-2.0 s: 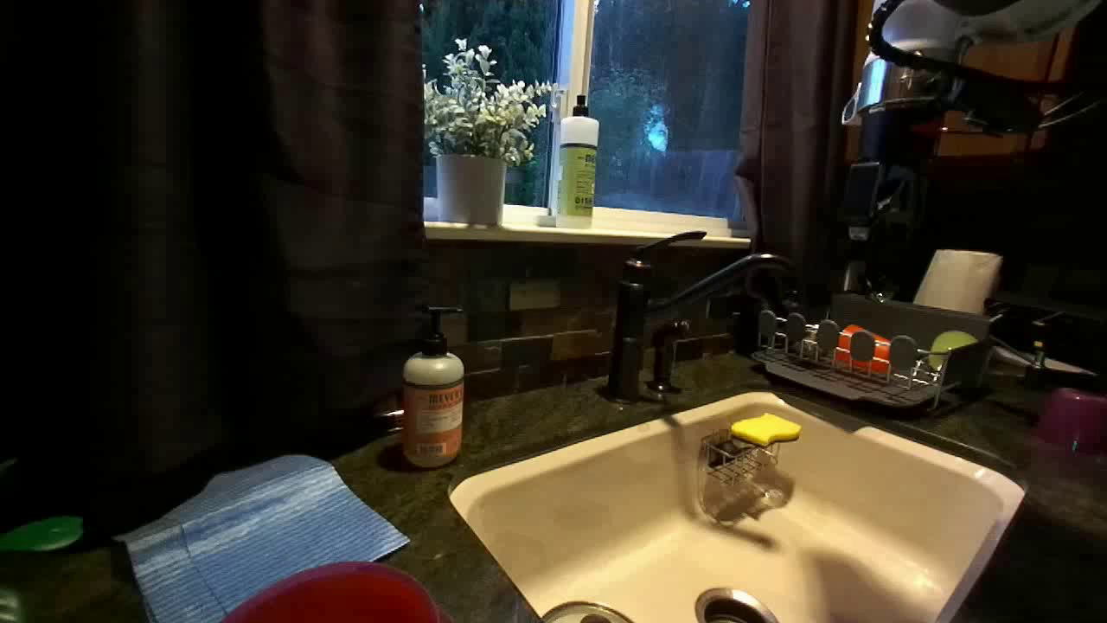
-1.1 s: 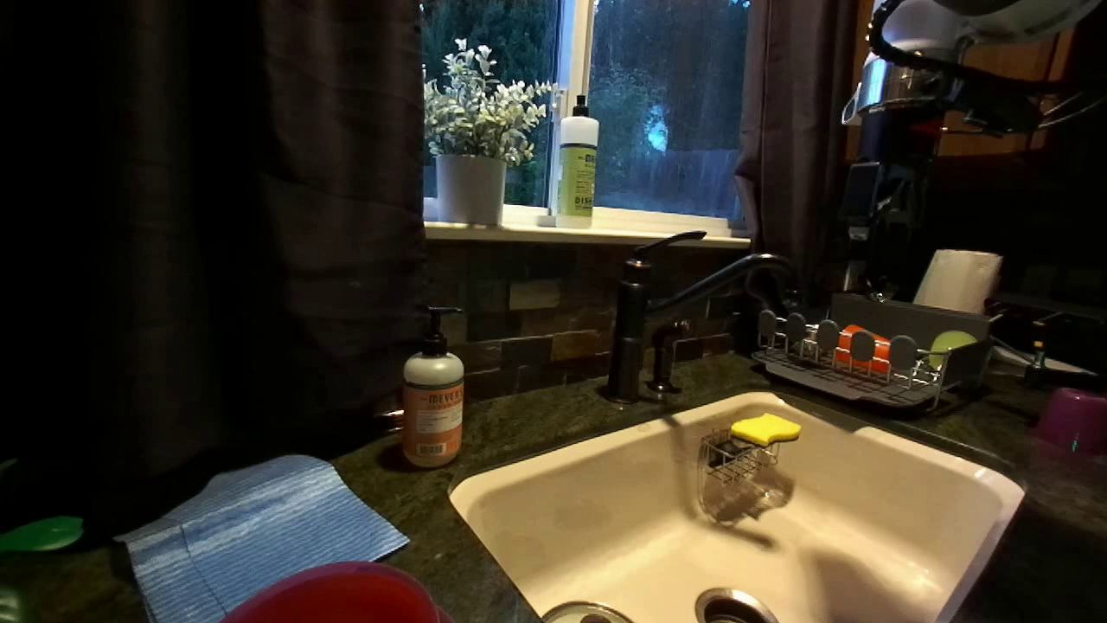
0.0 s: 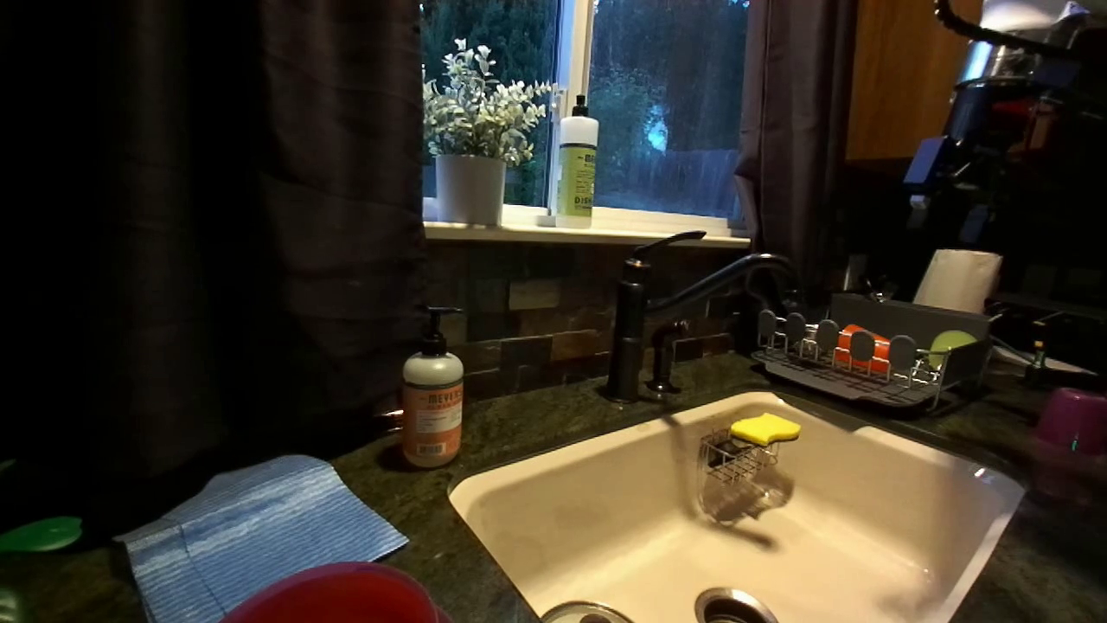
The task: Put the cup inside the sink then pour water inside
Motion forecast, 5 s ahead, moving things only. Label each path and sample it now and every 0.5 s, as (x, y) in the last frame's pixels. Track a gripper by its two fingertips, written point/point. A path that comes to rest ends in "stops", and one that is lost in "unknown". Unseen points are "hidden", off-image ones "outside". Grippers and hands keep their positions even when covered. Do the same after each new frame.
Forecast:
gripper: (968, 240)/(920, 231) (991, 221)/(933, 208) (1051, 196)/(985, 179) (1047, 192)/(982, 176) (1042, 195)/(978, 182) (995, 218)/(933, 217) (969, 252)/(910, 258) (965, 258)/(906, 264) (936, 274)/(882, 285) (901, 293)/(851, 304) (901, 310)/(852, 322)

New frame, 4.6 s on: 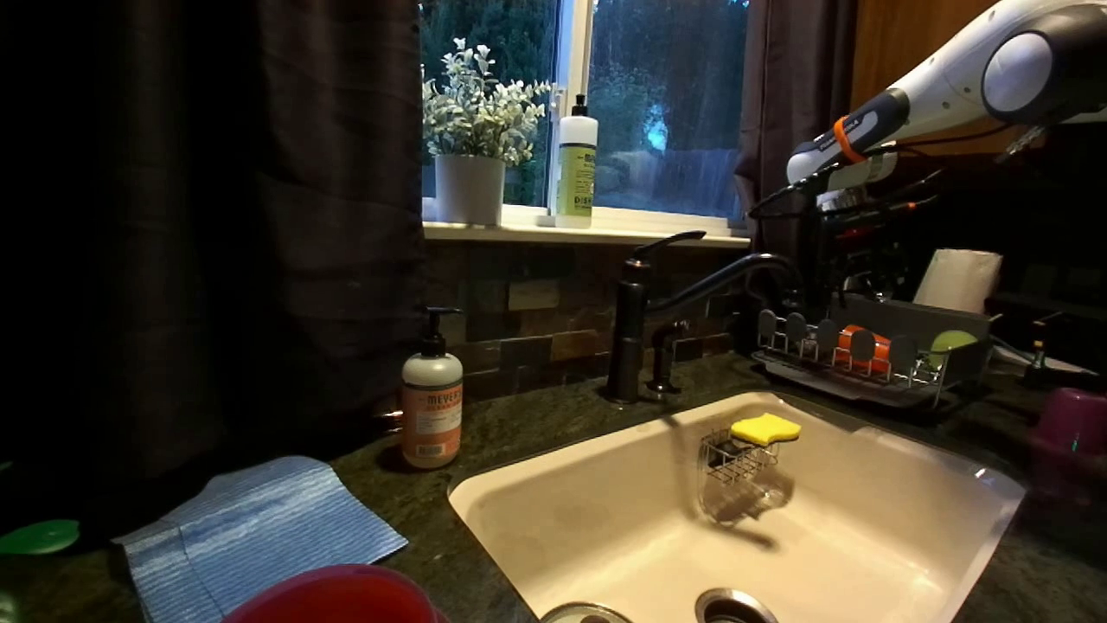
orange plastic cup: (863, 351) (865, 351) (866, 351) (871, 349) (881, 335) (884, 318) (866, 309) (853, 310) (842, 313) (843, 332) (825, 345)
gripper: (900, 297)/(851, 308) (902, 313)/(853, 325) (905, 325)/(860, 337) (905, 332)/(888, 337) (906, 313)/(904, 314) (899, 294)/(897, 294) (876, 281)/(875, 282) (863, 278)/(862, 279) (849, 288)/(848, 288) (849, 304)/(849, 304) (823, 320)/(823, 320)

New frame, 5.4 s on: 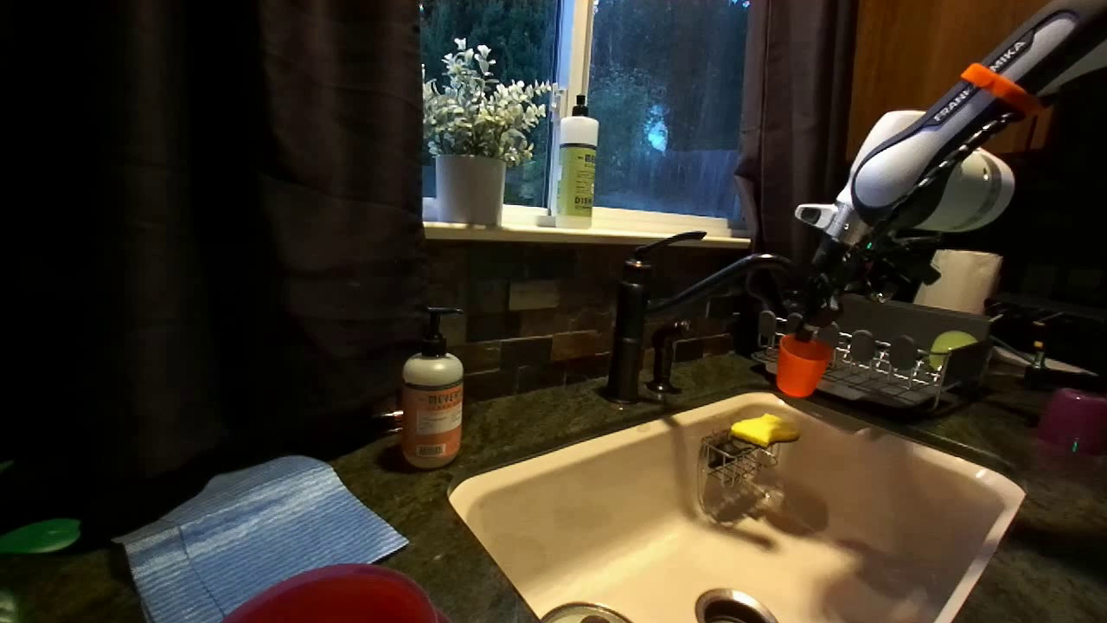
orange plastic cup: (801, 367) (798, 385) (812, 406) (814, 420) (791, 419) (784, 439) (786, 457) (790, 465) (792, 472) (791, 481) (791, 490)
gripper: (801, 339)/(802, 340) (800, 361)/(800, 361) (824, 391)/(824, 391) (818, 395)/(818, 395) (796, 393)/(796, 393) (794, 418)/(794, 418) (801, 438)/(800, 438) (806, 442)/(806, 442) (804, 445)/(803, 446) (802, 450)/(801, 451) (800, 467)/(798, 467)

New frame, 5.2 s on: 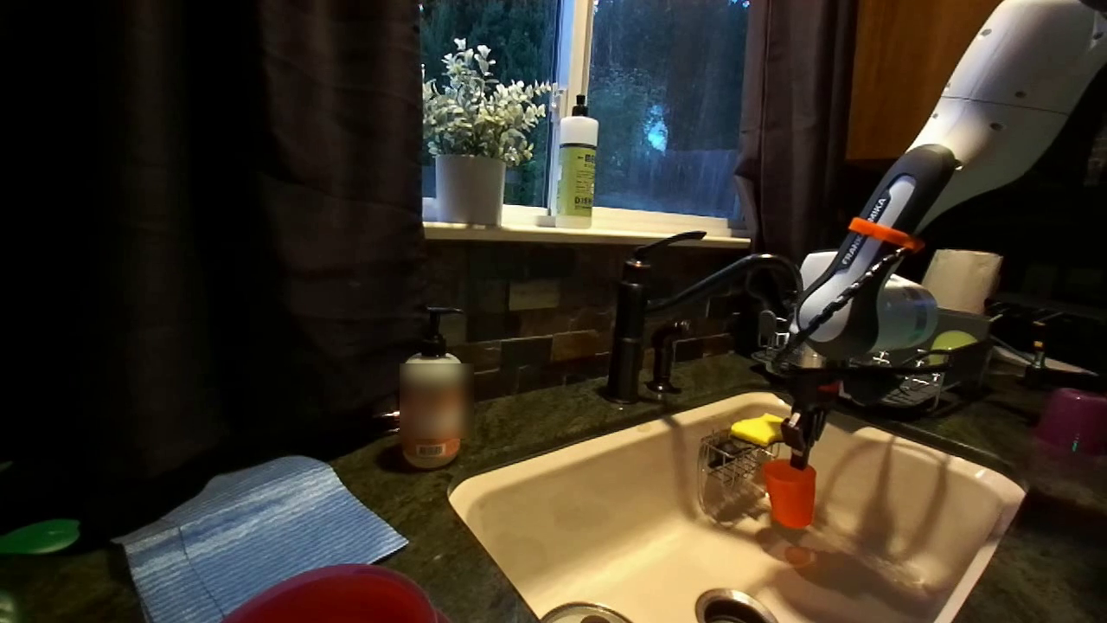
orange plastic cup: (791, 493) (771, 501) (752, 509) (762, 511) (772, 514) (780, 515) (772, 515) (774, 521) (784, 523) stops
gripper: (800, 466)/(799, 467) (776, 462)/(776, 463) (763, 483)/(762, 484) (771, 490)/(771, 490) (785, 498)/(784, 499) (795, 490)/(794, 491) (777, 484)/(777, 484) (787, 495)/(786, 495) (797, 494)/(793, 496) (801, 480)/(782, 490) (815, 476)/(790, 485)

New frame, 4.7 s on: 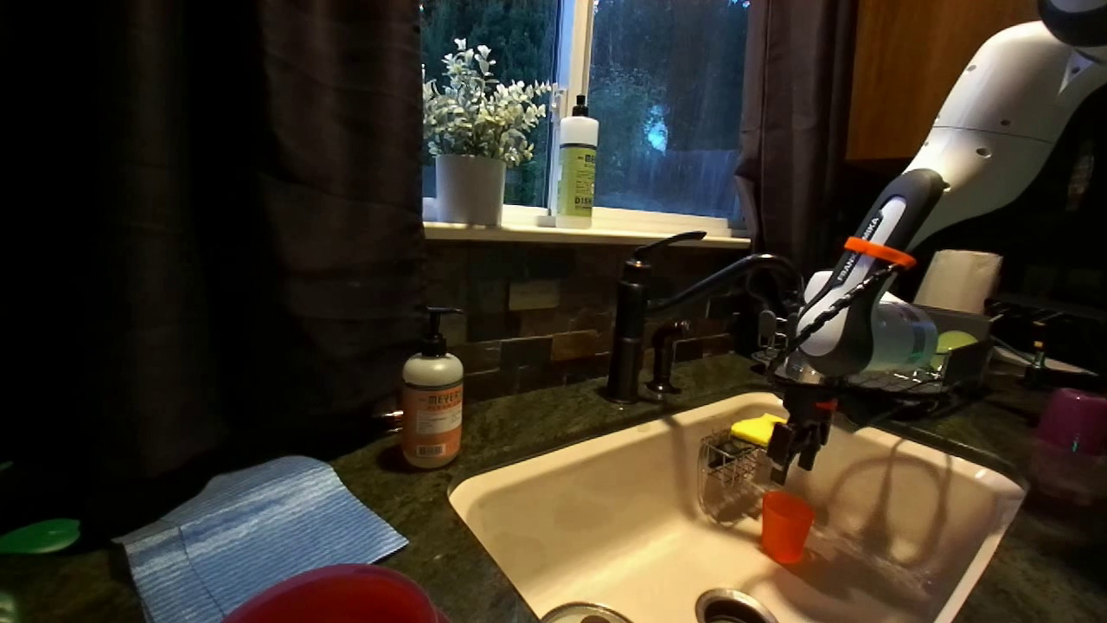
gripper: (803, 469)/(780, 482) (837, 492)/(811, 498) (883, 490)/(855, 493) (933, 466)/(889, 471) (991, 415)/(916, 425) (1010, 379)/(927, 396) (990, 365)/(916, 387) (958, 275)/(897, 307) (910, 190)/(862, 220) (857, 176)/(818, 201) (817, 179)/(777, 196)

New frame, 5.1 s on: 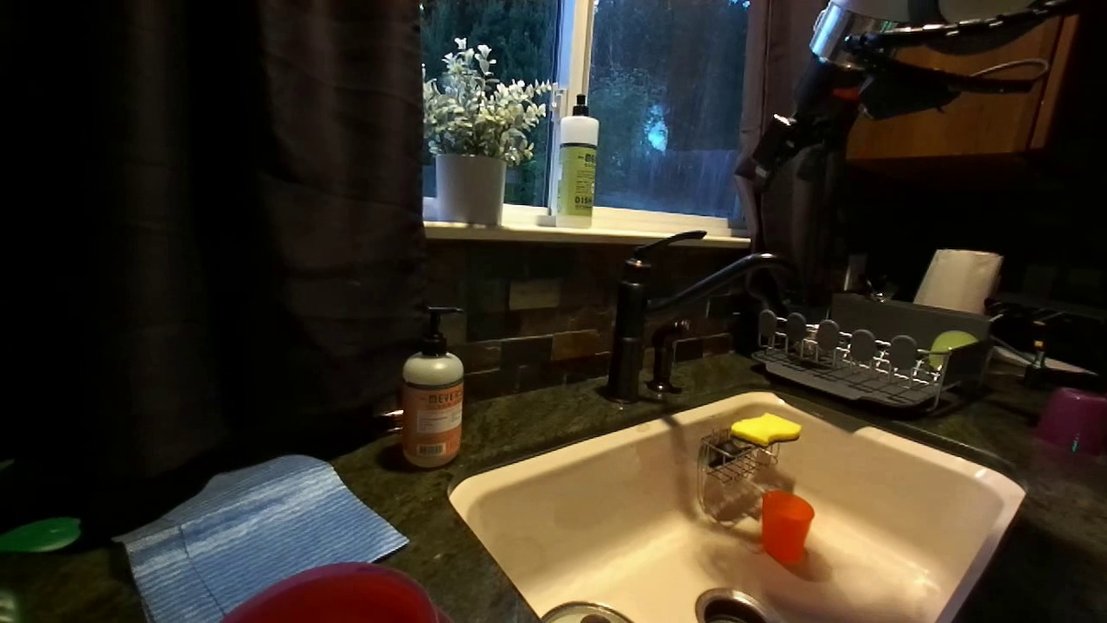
gripper: (801, 178)/(761, 191) (774, 200)/(732, 192) (747, 217)/(706, 194) (746, 220)/(706, 192) (733, 224)/(697, 186) (737, 243)/(699, 206) (715, 245)/(695, 227) (709, 247)/(689, 228) (702, 247)/(686, 233) (687, 231)/(678, 222) (680, 225)/(672, 217)

